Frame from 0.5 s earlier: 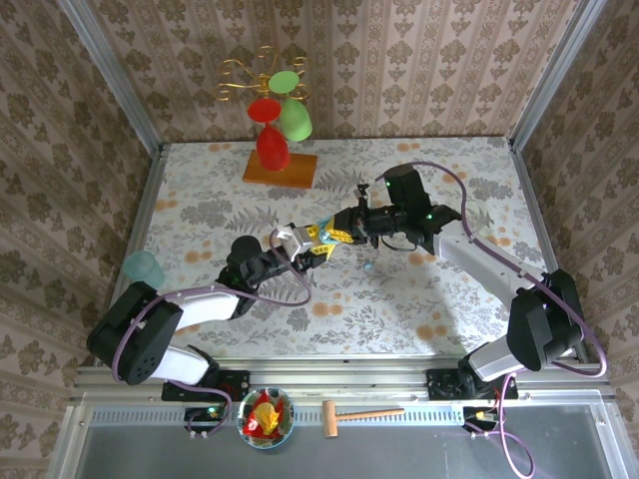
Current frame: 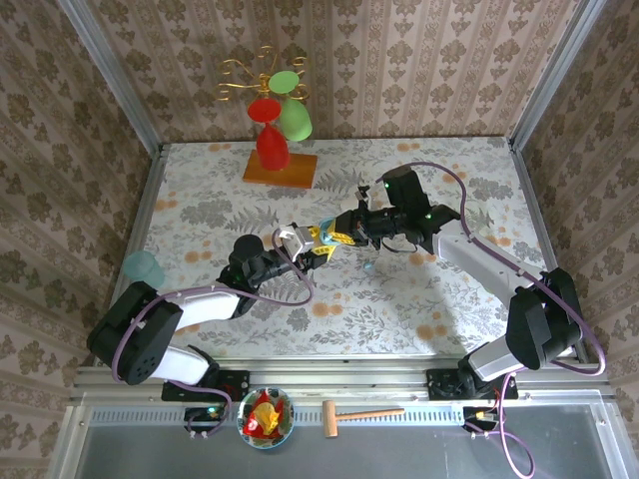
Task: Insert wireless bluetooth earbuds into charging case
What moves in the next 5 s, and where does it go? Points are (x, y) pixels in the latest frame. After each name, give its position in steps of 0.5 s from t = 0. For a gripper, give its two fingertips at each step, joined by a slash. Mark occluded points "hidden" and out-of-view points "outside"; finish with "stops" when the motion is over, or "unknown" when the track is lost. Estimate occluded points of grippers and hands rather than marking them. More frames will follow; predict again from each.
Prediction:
light blue earbud charging case: (329, 231) (329, 231) (329, 231) (318, 226) (306, 221) (304, 220) (305, 221) (306, 222) (308, 223) (311, 226) (312, 228)
left gripper: (321, 229)/(333, 245) (321, 229)/(334, 246) (321, 229)/(334, 246) (309, 224)/(323, 242) (297, 219)/(311, 237) (295, 219)/(309, 236) (296, 220)/(310, 237) (297, 221)/(311, 238) (299, 222)/(314, 238) (303, 225)/(317, 241) (304, 226)/(318, 243)
right gripper: (329, 234)/(332, 224) (328, 235)/(332, 226) (327, 236)/(332, 228) (347, 249)/(348, 242) (367, 263)/(364, 257) (369, 268)/(364, 261) (365, 264)/(359, 257) (364, 263)/(359, 257) (366, 263)/(362, 257) (354, 245)/(353, 238) (334, 237)/(333, 230)

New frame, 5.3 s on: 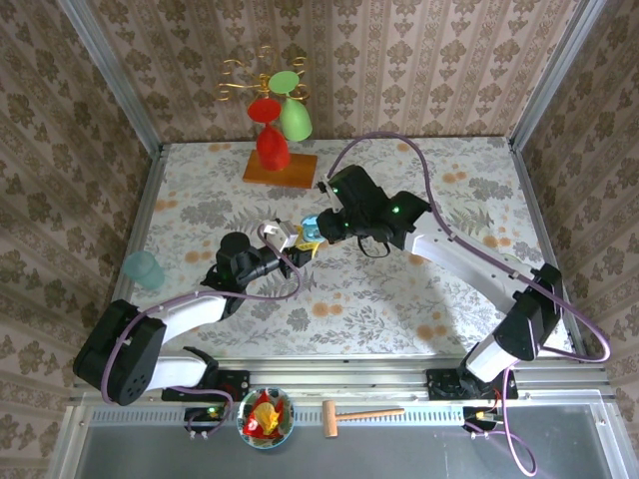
light blue earbud charging case: (313, 229) (313, 229) (315, 228) (315, 226) (315, 226) (317, 230) (315, 225) (310, 216) (332, 211) (333, 226) (334, 235)
left gripper: (305, 227)/(318, 243) (306, 227)/(319, 243) (307, 226)/(321, 243) (306, 224)/(321, 242) (306, 222)/(321, 241) (307, 225)/(320, 243) (304, 219)/(318, 235) (301, 209)/(318, 226) (297, 209)/(323, 241) (293, 244)/(315, 271) (275, 235)/(303, 260)
right gripper: (321, 234)/(319, 227) (321, 235)/(319, 228) (318, 235)/(318, 228) (317, 233)/(316, 226) (319, 227)/(318, 219) (321, 215)/(319, 205) (326, 217)/(324, 203) (315, 227)/(310, 207) (336, 220)/(333, 203) (336, 231)/(332, 219) (345, 234)/(339, 222)

